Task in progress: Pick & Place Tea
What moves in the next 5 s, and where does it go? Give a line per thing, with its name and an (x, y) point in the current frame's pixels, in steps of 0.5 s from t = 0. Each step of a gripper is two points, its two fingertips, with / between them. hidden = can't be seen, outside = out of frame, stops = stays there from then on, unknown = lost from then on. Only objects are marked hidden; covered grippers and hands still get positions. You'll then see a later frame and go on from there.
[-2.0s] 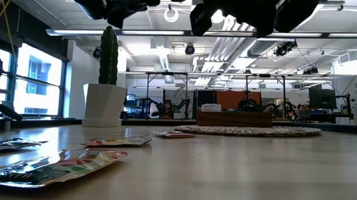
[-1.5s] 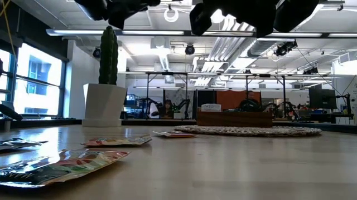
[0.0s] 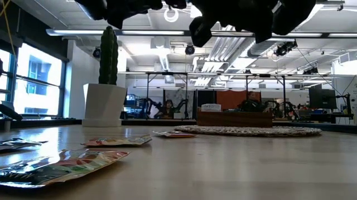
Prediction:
dark green tea packet: (176, 1) (206, 45) (231, 86) (232, 109) (233, 110) (233, 112) stops
robot's left gripper: outside (185, 11)/(179, 4) (182, 11)/(178, 5) (179, 21)/(174, 13) (178, 22)/(174, 14) (178, 22)/(174, 15) (178, 22)/(174, 15) (179, 20)/(174, 13) (178, 20)/(175, 8) (150, 50)/(146, 35) (59, 41)/(24, 11)
robot's right gripper: outside (203, 42)/(203, 42) (234, 81)/(234, 81) (234, 101)/(234, 101) (234, 103)/(236, 102) (233, 84)/(236, 83) (206, 65)/(207, 67) (177, 44)/(176, 48) (173, 58)/(172, 62) stops

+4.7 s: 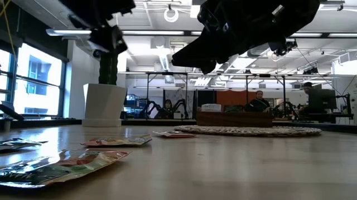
dark glossy tea packet: (16, 144) (16, 144) (16, 144) (16, 144) (16, 146) (25, 145) (38, 143) (38, 144) (168, 63) (197, 81) (226, 98)
red and yellow tea packet: (117, 141) (117, 141) (117, 141) (117, 141) (117, 141) (117, 141) (115, 141) (119, 141) (138, 139) stops
robot's left gripper: (113, 48)/(98, 26) (32, 52)/outside outside outside outside outside (23, 150)/(12, 155) (22, 151)/(11, 156) (27, 149)/(18, 153) (29, 148)/(20, 152) (31, 147)/(23, 150)
robot's right gripper: (173, 57)/(172, 61) (172, 51)/(171, 56) (114, 65)/(116, 72) (42, 112)/(53, 115) (53, 135)/(64, 139) (45, 139)/(59, 144) (48, 139)/(60, 143) (65, 137)/(67, 137) (172, 58)/(172, 58) (229, 81)/(229, 81) (233, 92)/(233, 92)

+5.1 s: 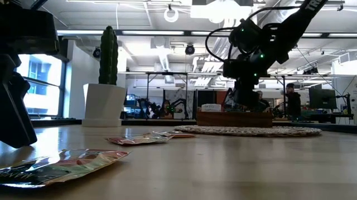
dark glossy tea packet: (231, 101) (233, 103) (235, 105) (237, 107) (237, 111) (238, 113) stops
robot's left gripper: (31, 147)/(23, 150) (39, 146)/(30, 150) (41, 145)/(32, 147) (41, 146)/(32, 147) (41, 146)/(32, 147) (41, 145)/(32, 147) (41, 145)/(32, 147) (43, 144)/(34, 146) (105, 133)/(110, 135) (107, 102)/(111, 99) (105, 103)/(109, 101)
robot's right gripper: (234, 93)/(234, 93) (236, 95)/(236, 95) (238, 97)/(238, 97) (237, 99)/(237, 99) (234, 97)/(233, 93) (228, 93)/(228, 88) (206, 87)/(205, 85) (185, 80)/(183, 81) (175, 118)/(174, 115) (172, 127)/(170, 126) (175, 140)/(174, 138)

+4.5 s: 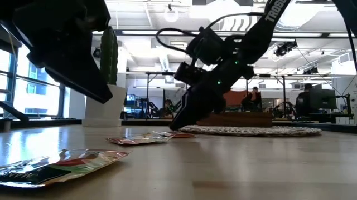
red tea packet: (175, 134) (173, 133) (176, 134) (178, 134) (181, 134) (186, 135) (183, 135) (181, 135) (184, 134) (184, 134) (181, 133)
robot's left gripper: (107, 102)/(111, 99) (105, 103)/(109, 101) (104, 104)/(108, 102) (103, 105)/(107, 103) (103, 105)/(107, 103) (101, 107)/(104, 105) stops
robot's right gripper: (172, 127)/(170, 126) (175, 140)/(174, 138) (173, 132)/(173, 132) (173, 126)/(170, 123) (181, 134)/(176, 129) (181, 123)/(175, 120) (182, 133)/(176, 130) (186, 143)/(183, 141) (184, 131)/(183, 130) (175, 124)/(173, 121) (180, 141)/(178, 138)

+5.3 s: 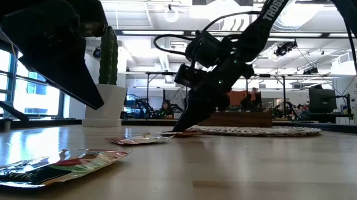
red tea packet: (180, 133) (187, 132) (231, 54) (246, 83) (254, 97) (257, 101) (256, 105) (256, 112) stops
robot's left gripper: (99, 108)/(102, 107) (98, 109)/(100, 107) (99, 109)/(102, 106) (97, 110)/(99, 107) (98, 110)/(100, 107) (98, 110)/(100, 107) (99, 109)/(101, 106) (97, 110)/(99, 107) (89, 116)/(88, 112) (93, 113)/(94, 106) (103, 105)/(96, 98)
robot's right gripper: (185, 144)/(184, 144) (183, 127)/(183, 127) (236, 46)/(236, 46) (260, 82)/(260, 82) (261, 86)/(261, 86) (260, 97)/(261, 97) (257, 97)/(258, 95) (250, 97)/(253, 94) (231, 74)/(230, 74) (307, 13)/(294, 25) outside

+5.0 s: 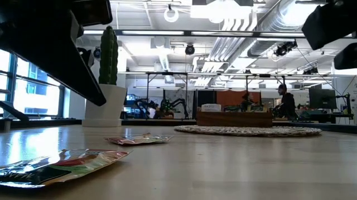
orange tea packet: hidden hidden hidden hidden hidden hidden hidden hidden (257, 73) (256, 81) (257, 96)
robot's left gripper: (103, 105)/(96, 98) (104, 104)/(95, 99) (105, 103)/(96, 97) (119, 90)/(114, 79) (119, 90)/(114, 79) (119, 90)/(114, 79) (119, 90)/(114, 79) (119, 90)/(114, 79) (126, 86)/(124, 77) (153, 97)/(161, 91) (155, 78)/(162, 72)
robot's right gripper: outside outside outside outside outside outside outside outside (269, 58)/(269, 58) (264, 71)/(264, 71) (262, 89)/(262, 89)

